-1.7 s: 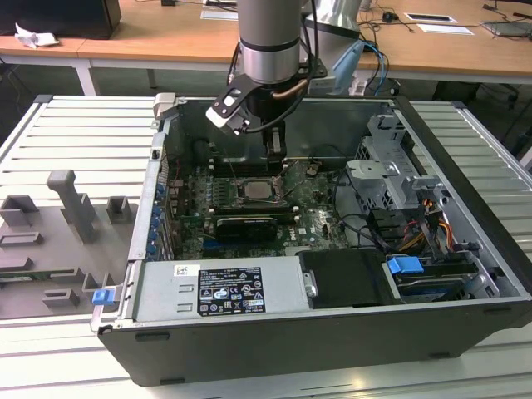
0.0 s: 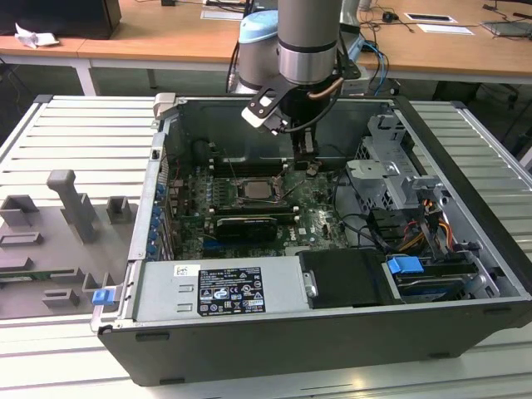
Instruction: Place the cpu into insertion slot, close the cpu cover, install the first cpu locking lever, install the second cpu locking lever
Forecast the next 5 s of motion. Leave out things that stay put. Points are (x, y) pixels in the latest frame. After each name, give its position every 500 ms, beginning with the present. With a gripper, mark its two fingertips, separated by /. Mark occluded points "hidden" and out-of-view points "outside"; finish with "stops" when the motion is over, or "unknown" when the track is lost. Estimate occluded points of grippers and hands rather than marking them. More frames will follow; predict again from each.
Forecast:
gripper: (300, 171)/(300, 171) (304, 171)/(304, 171) (308, 171)/(308, 171) (312, 171)/(312, 171) (314, 172)/(314, 172) (313, 174)/(313, 174) (308, 175)/(308, 175) (306, 175)/(306, 175) (304, 175)/(303, 175) stops

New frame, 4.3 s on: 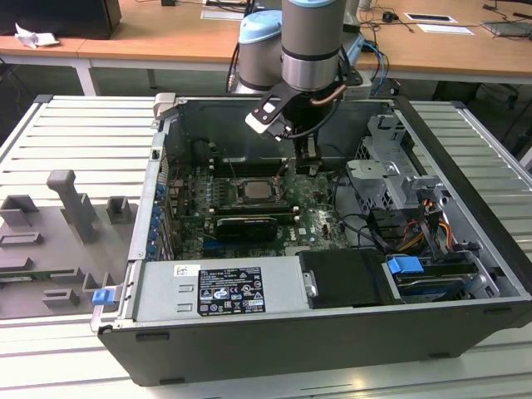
metal CPU socket cover: (283, 177) (281, 177) (279, 176) (277, 177) (274, 178) (270, 179) (266, 180) (264, 182) (262, 184) (261, 185) (260, 187)
gripper: (303, 175)/(302, 175) (301, 175)/(301, 175) (299, 176)/(298, 175) (295, 176)/(295, 175) (285, 177)/(285, 176) (276, 180)/(276, 180) (275, 184)/(275, 184) (268, 186)/(268, 186) (263, 186)/(263, 186) (261, 187)/(261, 187) (253, 188)/(253, 188)

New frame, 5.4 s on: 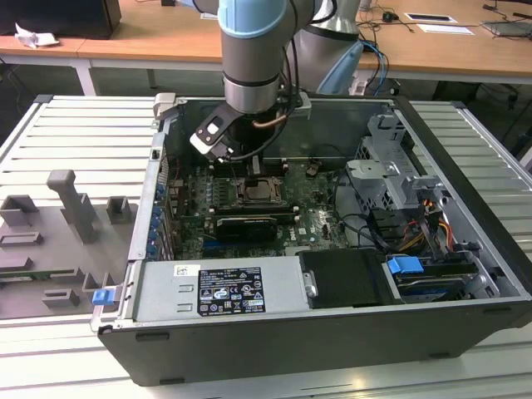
gripper: (251, 189)/(251, 189) (250, 193)/(250, 193) (254, 189)/(254, 189) (259, 189)/(259, 189) (260, 189)/(260, 189) (261, 187)/(261, 187) (261, 185)/(261, 185) (261, 179)/(261, 178) (262, 167)/(262, 166) stops

